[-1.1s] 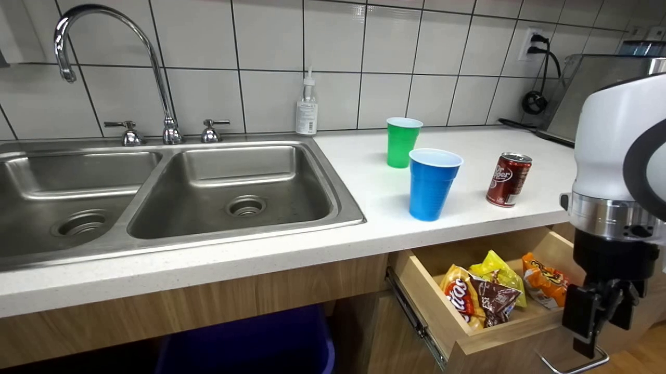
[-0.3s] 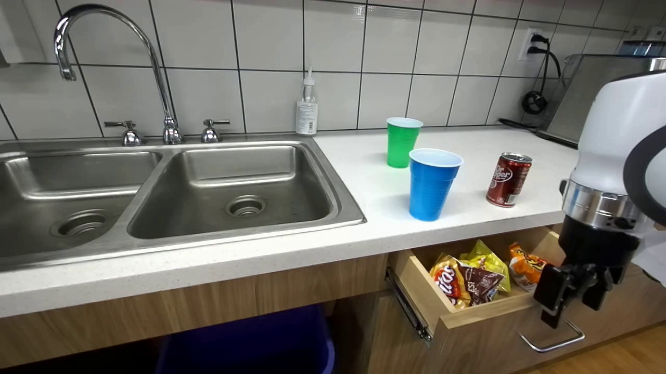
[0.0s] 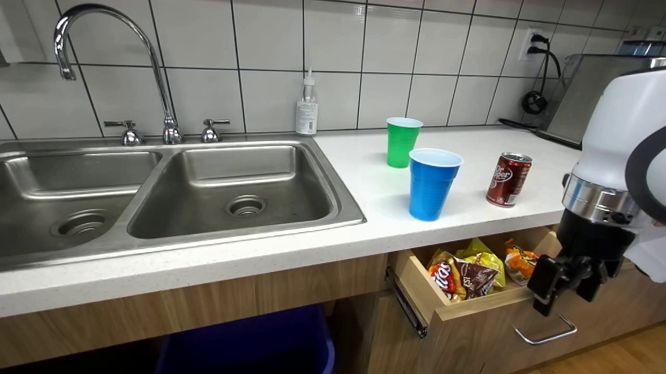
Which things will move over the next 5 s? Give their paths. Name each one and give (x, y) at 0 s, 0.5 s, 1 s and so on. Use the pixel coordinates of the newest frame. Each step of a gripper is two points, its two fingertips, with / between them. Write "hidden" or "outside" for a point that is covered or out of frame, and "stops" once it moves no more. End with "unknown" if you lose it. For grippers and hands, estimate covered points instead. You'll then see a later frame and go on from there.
wooden drawer with metal handle: (506, 298) (504, 296) (502, 295) (498, 292) (494, 289) (489, 284) (484, 279) (480, 274) (476, 269) stops
gripper: (579, 297)/(542, 312) (575, 291)/(537, 306) (572, 287)/(534, 302) (566, 280)/(528, 294) (559, 278)/(519, 290) (547, 275)/(509, 286) (537, 268)/(499, 277) (526, 259)/(490, 268) (519, 253)/(483, 261) (522, 256)/(485, 264) (551, 288)/(511, 297)

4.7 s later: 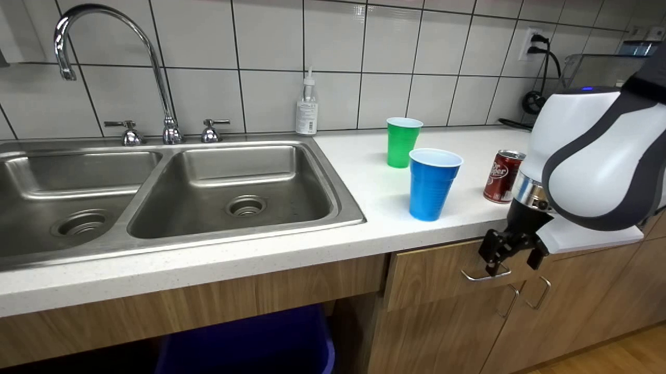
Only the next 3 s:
gripper: (529, 266)/(491, 274) (565, 293)/(524, 303) (567, 260)/(527, 270) (571, 220)/(532, 232) (577, 191)/(534, 200) (596, 186)/(551, 194) (606, 194)/(561, 202)

